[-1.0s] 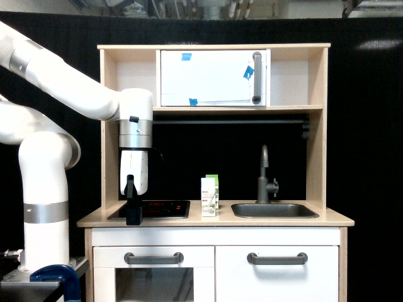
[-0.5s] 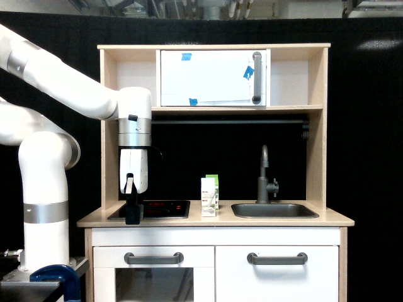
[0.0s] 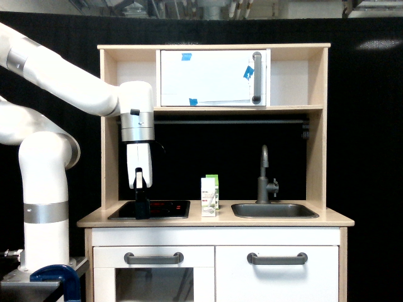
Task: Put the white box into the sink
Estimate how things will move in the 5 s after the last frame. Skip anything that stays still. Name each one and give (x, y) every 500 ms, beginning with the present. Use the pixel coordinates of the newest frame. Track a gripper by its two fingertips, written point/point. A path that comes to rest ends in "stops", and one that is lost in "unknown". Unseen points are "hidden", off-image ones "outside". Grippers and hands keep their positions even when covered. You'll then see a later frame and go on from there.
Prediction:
gripper: (146, 208)/(146, 214) (165, 195)/(180, 199) (177, 190)/(208, 192) (179, 186)/(214, 187) (182, 184)/(217, 185) (181, 185)/(215, 185) (183, 185)/(217, 185) (185, 184)/(218, 184) (190, 185)/(222, 185) (193, 185)/(224, 185) (207, 191)/(213, 191)

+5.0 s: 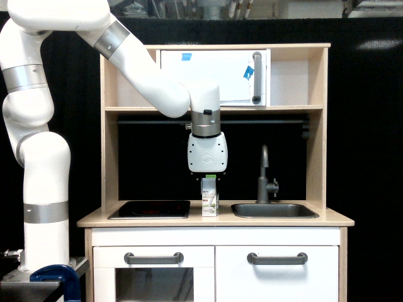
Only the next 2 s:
white carton box: (209, 197) (211, 195) (233, 191) (256, 188) (263, 188)
gripper: (207, 191)/(213, 191) (215, 189)/(215, 189) (235, 185)/(235, 185) (256, 184)/(256, 184) (264, 182)/(264, 182)

